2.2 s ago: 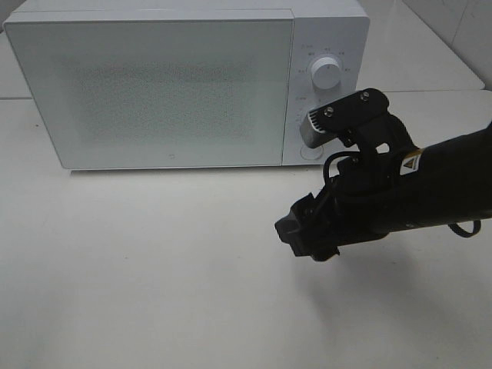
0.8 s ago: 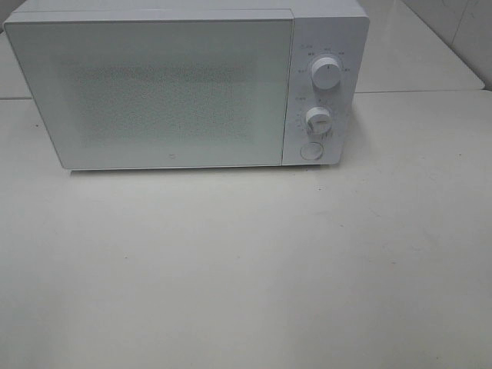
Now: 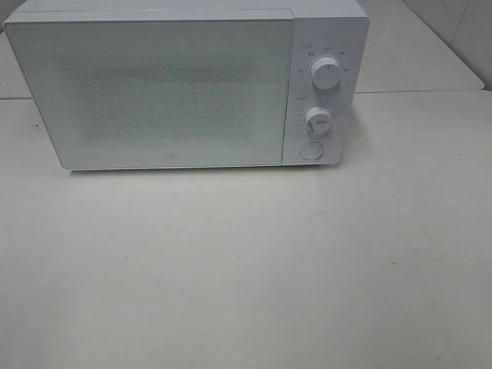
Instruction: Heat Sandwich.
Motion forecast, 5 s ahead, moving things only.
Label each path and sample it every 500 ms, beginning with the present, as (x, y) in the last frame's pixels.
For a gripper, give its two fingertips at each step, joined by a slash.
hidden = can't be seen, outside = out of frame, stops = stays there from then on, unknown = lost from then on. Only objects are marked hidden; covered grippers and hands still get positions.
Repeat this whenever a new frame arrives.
black robot gripper: outside outside outside outside outside outside (452, 88)/(450, 108) (431, 123)/(427, 154) (390, 135)/(384, 164) (348, 147)/(341, 175) (323, 155)/(316, 181)

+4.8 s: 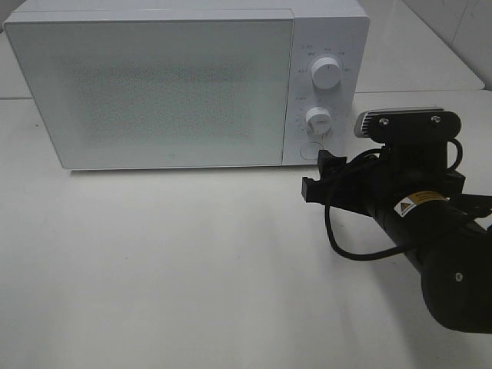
black robot gripper: (323, 154)/(315, 181) (330, 145)/(320, 173) (344, 131)/(337, 167) (348, 140)/(352, 215) (347, 158)/(353, 194) (341, 170)/(346, 183) (327, 163)/(330, 172) (314, 154)/(315, 160) (312, 152)/(313, 157) (310, 150)/(311, 155) (309, 149)/(309, 154)

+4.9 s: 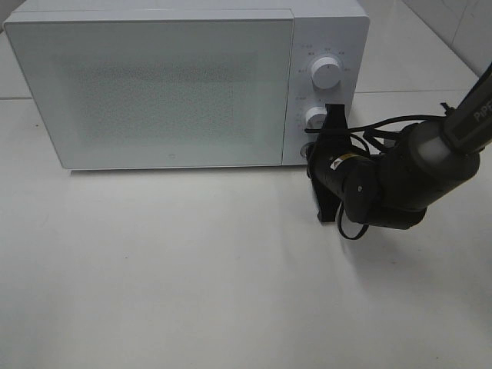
white microwave door: (158, 94) (158, 94) (152, 115) (113, 154) (88, 173) (85, 175) stops
black robot gripper: (309, 149)/(310, 155) (307, 148)/(308, 153) (307, 147)/(307, 152) (307, 147)/(307, 152) (305, 147)/(306, 152) (306, 151)/(307, 157) (307, 155)/(308, 160) (311, 158)/(311, 163) (322, 174)/(320, 184) (333, 202)/(334, 216) (344, 224)/(348, 236)

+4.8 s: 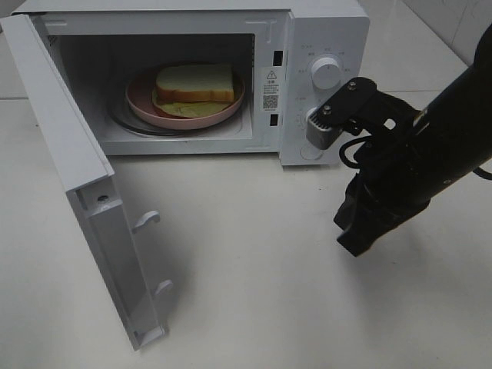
black robot gripper: (336, 218)/(343, 229) (356, 234)/(356, 247) (376, 251)/(370, 264) (378, 240)/(369, 254) (326, 198)/(318, 210) (271, 172)/(266, 185) (240, 151)/(237, 167) (209, 131)/(208, 150) (203, 125)/(200, 149) (204, 121)/(201, 135) (204, 122)/(204, 130)

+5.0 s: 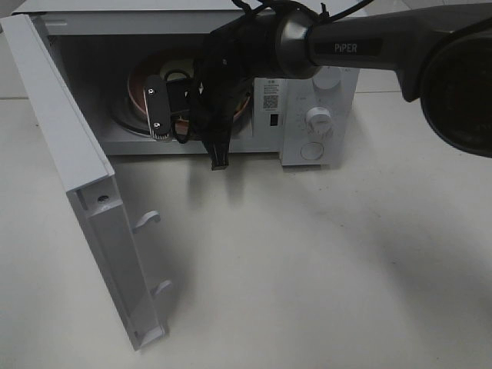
pink plate: (190, 92) (189, 101) (186, 104) (180, 102) (183, 103) (198, 100) (227, 90) (262, 109) (294, 138) (335, 175) (395, 173)
sandwich: (198, 88) (198, 98) (195, 100) (190, 97) (195, 98) (210, 95) (238, 85) (272, 105) (304, 133) (349, 170) (410, 171)
black robot gripper: (204, 122)/(204, 130) (209, 128)/(209, 136) (213, 129)/(213, 137) (216, 127)/(217, 135) (227, 129)/(228, 138) (248, 130)/(249, 140) (279, 128)/(281, 138) (318, 150)/(320, 160) (357, 183)/(360, 194) (403, 226)/(404, 238) (456, 228)/(458, 239)

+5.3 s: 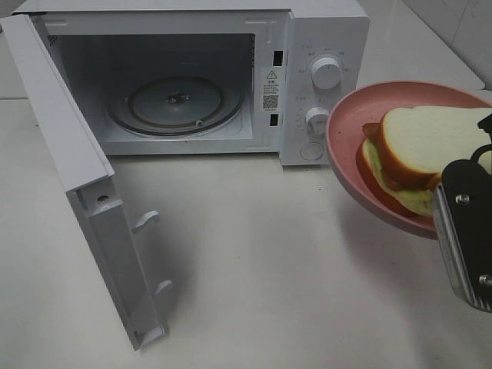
pink plate: (427, 161) (478, 164) (484, 177) (490, 190) (490, 200) (490, 215) (490, 227) (490, 237) (490, 244) stops
sandwich: (441, 159) (484, 162) hidden hidden hidden (490, 215) (490, 222) (490, 234) (490, 241) stops
black robot gripper: (480, 217)/(483, 228) outside outside (472, 213)/(468, 223) (463, 210)/(458, 220) (455, 216)/(448, 225) (453, 227)/(445, 235) (455, 240)/(446, 249) (459, 245)/(444, 256) (464, 237)/(436, 251) (456, 216)/(416, 239)

